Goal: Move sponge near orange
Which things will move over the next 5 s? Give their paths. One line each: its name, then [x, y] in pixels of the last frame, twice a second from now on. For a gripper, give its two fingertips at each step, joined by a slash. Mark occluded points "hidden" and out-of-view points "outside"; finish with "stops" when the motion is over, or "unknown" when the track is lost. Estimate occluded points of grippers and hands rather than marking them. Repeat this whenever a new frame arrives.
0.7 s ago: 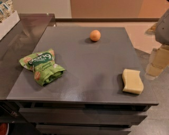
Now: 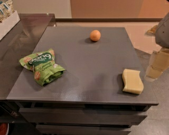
yellow sponge: [133, 81] [133, 81] [133, 81] [133, 81] [133, 81] [133, 81] [132, 82] [131, 83] [131, 83] [121, 68] [111, 52]
robot gripper: [149, 80]/[146, 35] [147, 84]/[144, 41] [145, 88]/[142, 47] [143, 92]/[139, 54] [143, 96]/[138, 60] [139, 98]/[134, 67] [136, 97]/[131, 71] [135, 96]/[130, 73] [135, 96]/[130, 73] [124, 80]/[122, 60] [112, 64]/[114, 46]

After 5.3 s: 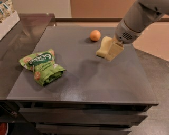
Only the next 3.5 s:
yellow sponge: [107, 48] [108, 45] [112, 43] [112, 44] [110, 43] [109, 43] [109, 44] [109, 46]
robot gripper: [108, 60]/[110, 43] [108, 56]/[111, 40] [111, 53]/[114, 39] [110, 53]/[113, 39] [108, 52]/[112, 39] [106, 51]/[111, 38] [105, 52]/[111, 37] [103, 52]/[110, 37]

